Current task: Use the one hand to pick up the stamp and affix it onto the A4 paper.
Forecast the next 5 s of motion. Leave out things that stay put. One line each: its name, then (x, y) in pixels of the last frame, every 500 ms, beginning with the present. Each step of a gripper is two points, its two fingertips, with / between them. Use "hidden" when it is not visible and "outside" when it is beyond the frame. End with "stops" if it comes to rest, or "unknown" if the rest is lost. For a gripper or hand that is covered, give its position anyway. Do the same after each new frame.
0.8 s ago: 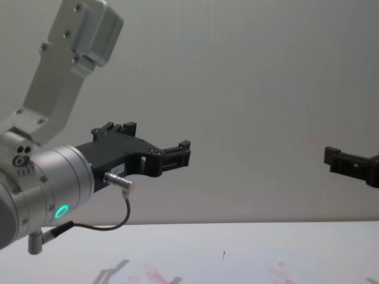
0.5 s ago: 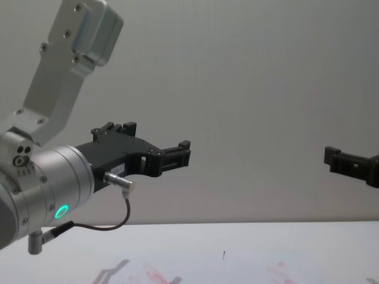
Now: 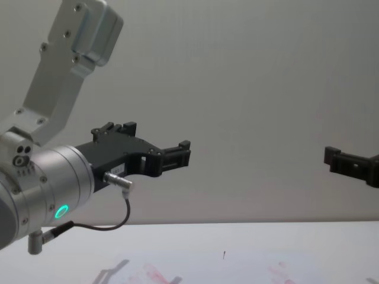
right gripper: (328, 155)/(378, 138) (328, 155)/(378, 138) (328, 155)/(378, 138) (347, 170)/(378, 153) outside outside outside outside outside outside (372, 266)/(378, 257)

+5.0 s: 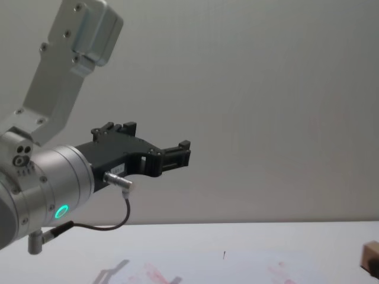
wooden block stamp: (375, 260) (324, 264) (280, 270) (269, 283) hidden (272, 273) (298, 259) (342, 237) (377, 219) hidden hidden
right gripper: (372, 266)/(378, 257) (318, 270)/(333, 260) (273, 275)/(295, 267) (266, 283)/(289, 283) outside (263, 280)/(285, 270) outside outside outside outside outside

